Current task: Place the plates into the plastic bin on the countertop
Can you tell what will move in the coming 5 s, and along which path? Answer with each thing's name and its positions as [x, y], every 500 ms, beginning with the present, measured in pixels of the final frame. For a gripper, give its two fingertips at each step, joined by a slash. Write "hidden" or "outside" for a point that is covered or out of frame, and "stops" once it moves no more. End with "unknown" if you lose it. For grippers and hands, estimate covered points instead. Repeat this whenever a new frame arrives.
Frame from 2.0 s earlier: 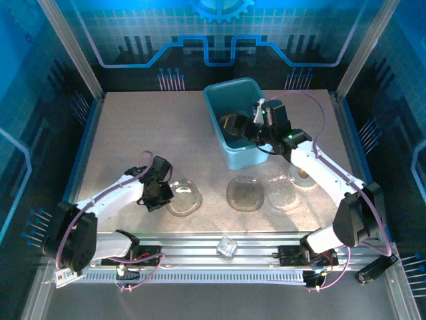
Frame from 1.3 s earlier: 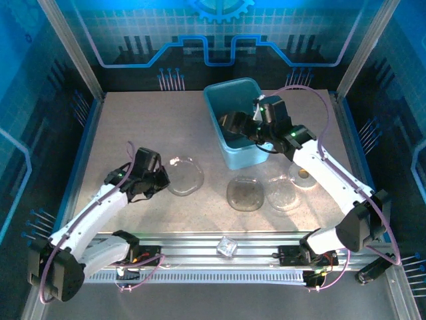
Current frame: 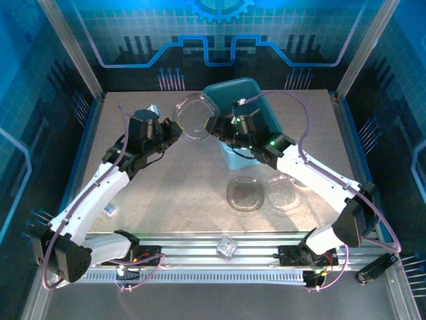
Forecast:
clear plastic plate: [198, 117] [198, 116] [200, 115] [211, 109] [239, 99] [235, 103] [232, 108] [231, 115] [231, 120] [231, 123] [232, 126]
robot's left gripper: [179, 128]/[179, 128] [183, 129]/[183, 129] [181, 129]/[183, 128] [175, 125]/[190, 117] [176, 118]/[191, 111] [184, 103]/[198, 97] [186, 102]/[200, 96] [178, 105]/[192, 99] [178, 107]/[192, 101] [178, 109]/[192, 103] [181, 113]/[195, 106]
robot's right gripper: [208, 124]/[218, 130] [213, 126]/[217, 128] [214, 125]/[214, 126] [222, 122]/[223, 122] [252, 111]/[252, 112] [247, 108]/[247, 109] [243, 117]/[243, 118] [238, 122]/[239, 122] [237, 128]/[238, 129] [234, 128]/[238, 135] [229, 120]/[243, 137]

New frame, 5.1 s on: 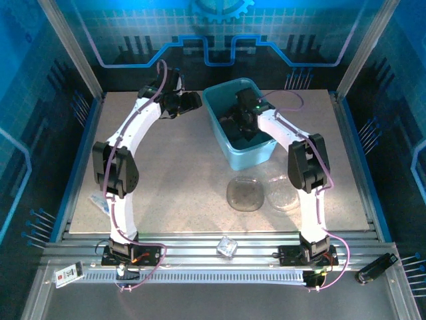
clear plastic plate: [232, 127] [232, 127] [229, 127] [225, 127] [221, 127] stops
teal plastic bin: [240, 123] [240, 123] [238, 124] [234, 124] [230, 125] stops
robot's left gripper: [183, 111]/[198, 105] [194, 109]/[211, 105] [201, 116]/[216, 113] [203, 112]/[210, 110] [194, 108]/[201, 107] [187, 106]/[203, 103] [176, 126]/[191, 123] [173, 176]/[185, 169] [195, 186]/[205, 180] [211, 193]/[220, 187] [220, 192]/[229, 187]
robot's right gripper: [229, 117]/[244, 134] [230, 102]/[247, 114] [245, 90]/[262, 99] [253, 94]/[270, 104] [255, 98]/[274, 107] [265, 121]/[284, 130] [264, 164]/[282, 172] [262, 176]/[280, 182] [260, 179]/[278, 184] [262, 181]/[280, 185] [262, 183]/[279, 188]

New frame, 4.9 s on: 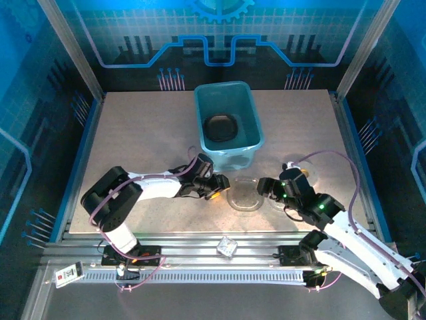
smoky clear plastic plate: [246, 193] [245, 193] [243, 192] [241, 190] [233, 186] [214, 170] [201, 161] [210, 149] [219, 138] [223, 136] [227, 135]
robot's left gripper: [219, 193]/[229, 187] [223, 193]/[231, 189] [224, 194]/[228, 192] [224, 195]/[225, 195] [213, 189]/[213, 189] [186, 176]/[186, 176] [182, 164]/[182, 164] [191, 147]/[192, 147] [200, 144]/[200, 144] [205, 146]/[205, 146] [193, 146]/[212, 143]
robot's right gripper: [262, 183]/[279, 187] [262, 183]/[280, 188] [263, 183]/[280, 188] [264, 182]/[280, 188] [263, 180]/[281, 187] [245, 173]/[267, 175] [232, 167]/[251, 169] [227, 159]/[238, 163] [228, 152]/[234, 155] [233, 153]/[233, 153] [236, 152]/[237, 152]

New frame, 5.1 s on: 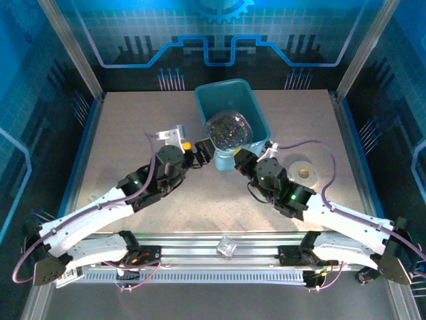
smoky clear plastic plate: [228, 134] [235, 101] [227, 103] [225, 111] [223, 120] [223, 123] stops
robot's left gripper: [190, 144]/[209, 140] [161, 136]/[179, 127] [170, 130]/[185, 119] [172, 132]/[186, 122] [172, 134]/[186, 124] [172, 136]/[186, 126] [172, 137]/[187, 126] [172, 135]/[186, 125] [170, 133]/[185, 123] [174, 135]/[189, 126] [179, 144]/[195, 137]
robot's right gripper: [238, 150]/[238, 150] [241, 117]/[242, 117] [233, 117]/[234, 118] [229, 124]/[230, 125] [226, 130]/[226, 131] [224, 131]/[224, 131] [223, 129]/[225, 134] [220, 119]/[228, 139] [215, 106]/[228, 125] [217, 96]/[237, 109] [268, 136]/[286, 150]

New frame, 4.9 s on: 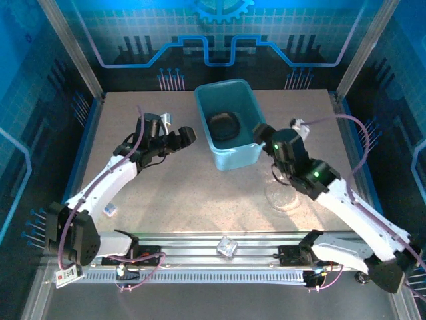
clear plastic plate: [284, 193] [284, 193] [283, 192] [281, 192] [279, 189] [281, 188] [280, 167] [276, 138] [263, 115] [233, 95] [223, 103]
robot's left gripper: [178, 143]/[194, 136] [178, 149]/[194, 142] [176, 152]/[193, 145] [176, 154]/[193, 147] [176, 155]/[193, 148] [176, 155]/[193, 148] [176, 155]/[193, 148] [177, 153]/[194, 146] [176, 146]/[194, 140] [175, 128]/[191, 121] [171, 121]/[186, 112]
robot's right gripper: [262, 128]/[281, 141] [292, 181]/[303, 196] [292, 199]/[299, 211] [287, 202]/[290, 208] [287, 201]/[287, 203] [292, 201]/[292, 201] [300, 189]/[300, 189] [305, 155]/[306, 156] [272, 124]/[272, 124] [243, 108]/[243, 108] [234, 112]/[234, 113]

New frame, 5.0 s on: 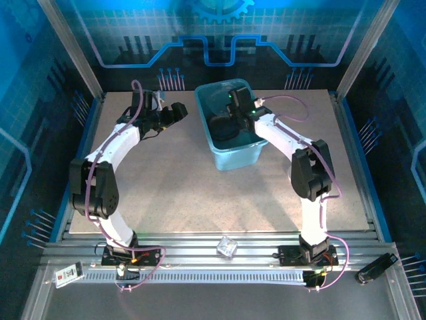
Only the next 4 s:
clear plastic plate: [223, 103] [220, 114] [222, 123] stops
robot's left gripper: [171, 121]/[186, 112] [168, 123]/[183, 114] [166, 125]/[181, 116] [166, 125]/[180, 116] [162, 126]/[176, 116] [137, 142]/[157, 135] [124, 153]/[146, 149] [131, 148]/[152, 146] [133, 150]/[156, 147]
robot's right gripper: [234, 112]/[234, 113] [229, 124]/[230, 125] [229, 132]/[229, 133] [224, 117]/[232, 137] [211, 92]/[229, 106] [256, 114]/[283, 116] [286, 147]/[310, 149] [286, 149]/[310, 151] [280, 151]/[302, 150]

